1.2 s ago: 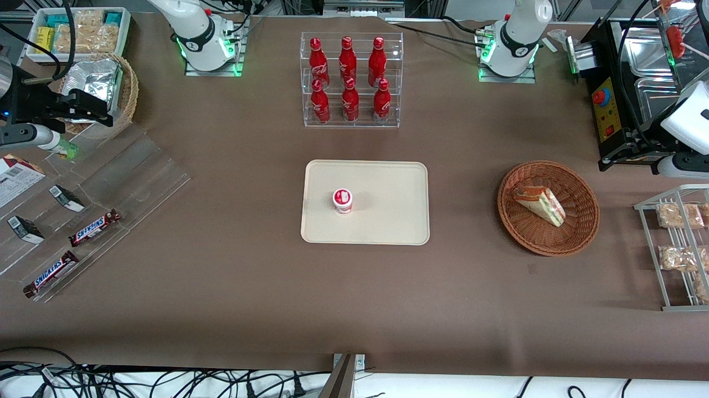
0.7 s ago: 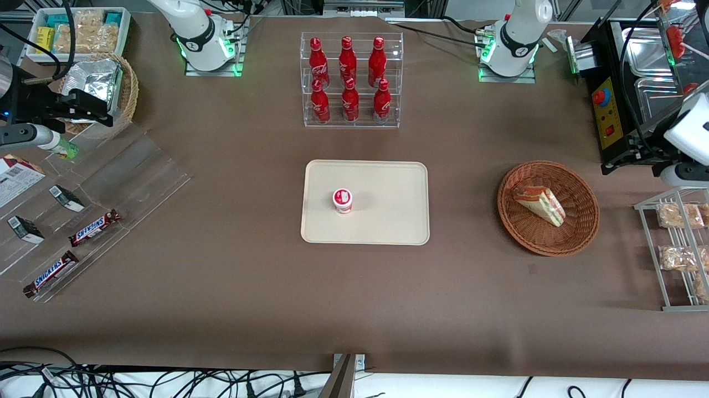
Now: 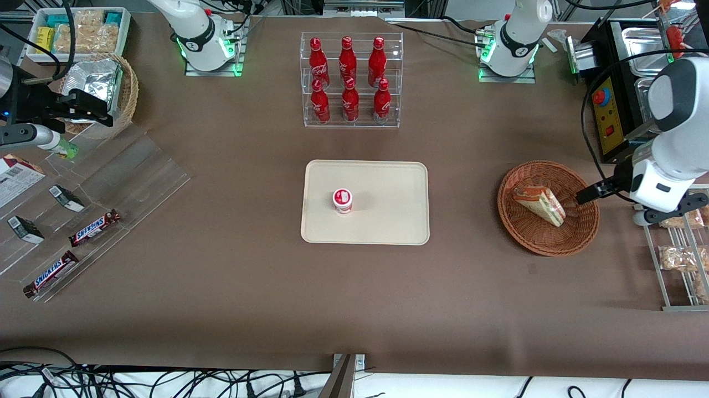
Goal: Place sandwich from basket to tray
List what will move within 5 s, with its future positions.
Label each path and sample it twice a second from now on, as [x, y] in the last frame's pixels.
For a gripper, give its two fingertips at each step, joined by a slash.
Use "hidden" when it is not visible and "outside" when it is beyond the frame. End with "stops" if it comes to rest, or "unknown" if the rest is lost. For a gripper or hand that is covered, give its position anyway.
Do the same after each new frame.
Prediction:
wrapped triangular sandwich: [541, 205] [541, 205] [541, 205] [541, 205] [541, 205] [543, 206] [547, 209] [542, 203] [525, 195] [484, 195] [438, 197]
gripper: [580, 200]/[613, 188] [561, 205]/[585, 185] [546, 206]/[565, 184] [532, 207]/[550, 186] [529, 206]/[544, 190] [536, 206]/[542, 198] [540, 204]/[544, 200] [552, 199]/[558, 194] [526, 183]/[533, 180] [465, 176]/[473, 177] [427, 177]/[434, 178]

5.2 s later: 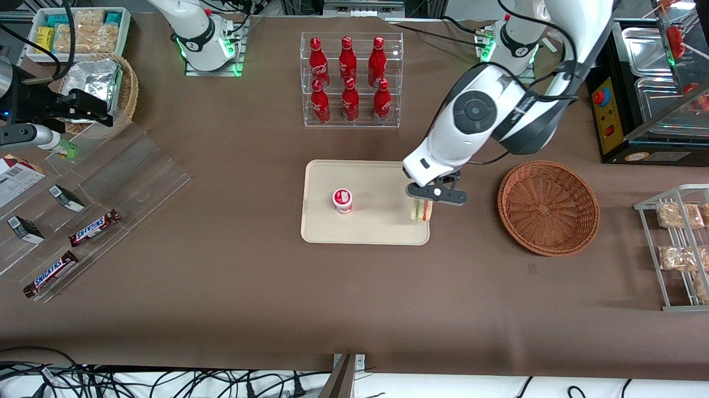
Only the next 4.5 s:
wrapped triangular sandwich: [421, 198] [414, 197] [407, 197] stops
gripper: [419, 181]/[426, 182] [402, 182]/[408, 183] [399, 186]/[405, 187] [396, 186]/[407, 187] [394, 197]/[425, 194] [434, 210]/[469, 197] [467, 206]/[503, 188] [506, 201]/[542, 183] [576, 173]/[619, 163] [594, 158]/[642, 156]

